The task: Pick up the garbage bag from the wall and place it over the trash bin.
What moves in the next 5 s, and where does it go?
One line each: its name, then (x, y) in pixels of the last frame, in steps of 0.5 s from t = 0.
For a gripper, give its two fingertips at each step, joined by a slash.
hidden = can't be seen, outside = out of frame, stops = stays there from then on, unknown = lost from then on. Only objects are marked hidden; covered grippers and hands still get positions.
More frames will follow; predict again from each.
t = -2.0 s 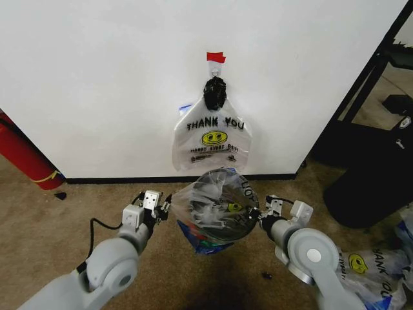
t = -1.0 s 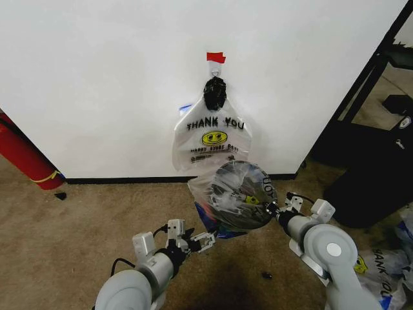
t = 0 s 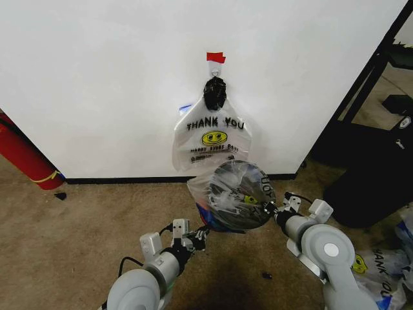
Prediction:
round black trash bin: (240, 196) (242, 199) (243, 202) (245, 205) (246, 211) (247, 214) (247, 215) (245, 216) (244, 217) (242, 218) (243, 214)
translucent smiley plastic bag: (232, 196) (234, 199) (236, 202) (238, 205) (241, 208) (243, 210) (243, 211) stops
robot's left gripper: (209, 226)/(210, 226) (202, 231)/(202, 231) (197, 233)/(201, 233) (170, 206)/(189, 207) (184, 164)/(207, 164) (192, 173)/(211, 171) (204, 176)/(218, 176) (215, 179)/(217, 179) (216, 175)/(216, 175) (212, 176)/(213, 176) (194, 156)/(200, 156)
robot's right gripper: (263, 203)/(263, 203) (262, 203)/(262, 203) (265, 204)/(265, 204) (268, 202)/(268, 202) (266, 187)/(266, 188) (265, 189)/(265, 189) (263, 190)/(263, 190) (262, 191)/(262, 191) (261, 190)/(261, 190) (258, 192)/(258, 192) (261, 190)/(261, 190)

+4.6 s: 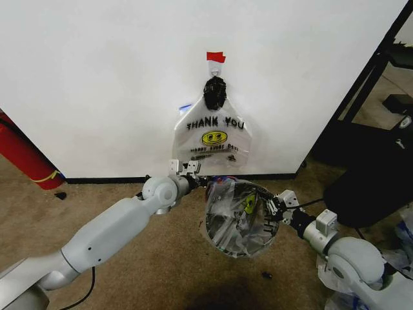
round black trash bin: (242, 218) (243, 213) (244, 207) (244, 202) (240, 202) (239, 202) (239, 203) (238, 205) (237, 205) (235, 206) (239, 205)
translucent smiley plastic bag: (239, 217) (241, 212) (242, 207) (242, 203) (237, 203) (235, 202) (235, 204) (234, 205) (232, 206) (230, 207) (236, 206)
robot's left gripper: (210, 177)/(210, 177) (189, 158)/(198, 159) (203, 186)/(203, 186) (237, 200)/(237, 200) (243, 193)/(243, 193) (238, 194)/(238, 194) (235, 196)/(235, 196) (234, 197)/(234, 197) (238, 192)/(238, 192) (233, 192)/(233, 192) (252, 197)/(252, 197)
robot's right gripper: (258, 191)/(258, 191) (261, 192)/(261, 192) (272, 197)/(271, 197) (268, 196)/(268, 196) (265, 194)/(265, 194) (265, 192)/(265, 192) (264, 193)/(264, 193) (264, 195)/(264, 195) (264, 196)/(263, 196) (261, 197)/(261, 197) (266, 199)/(265, 199)

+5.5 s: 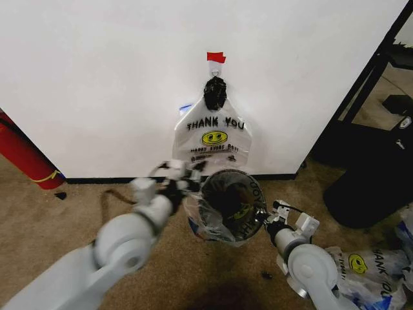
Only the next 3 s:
round black trash bin: (231, 207) (218, 215) (210, 219) (207, 220) stops
translucent smiley plastic bag: (226, 208) (213, 216) (206, 221) stops
robot's left gripper: (207, 163)/(208, 163) (126, 163)/(136, 163) (100, 187)/(127, 180) (101, 189)/(132, 181) (101, 185)/(135, 180) (101, 188)/(137, 184) (106, 189)/(140, 187)
robot's right gripper: (256, 205)/(255, 205) (243, 212)/(242, 212) (236, 216)/(234, 215) (240, 217)/(228, 213) (298, 181)/(267, 185) (349, 199)/(306, 195) (357, 191)/(313, 184)

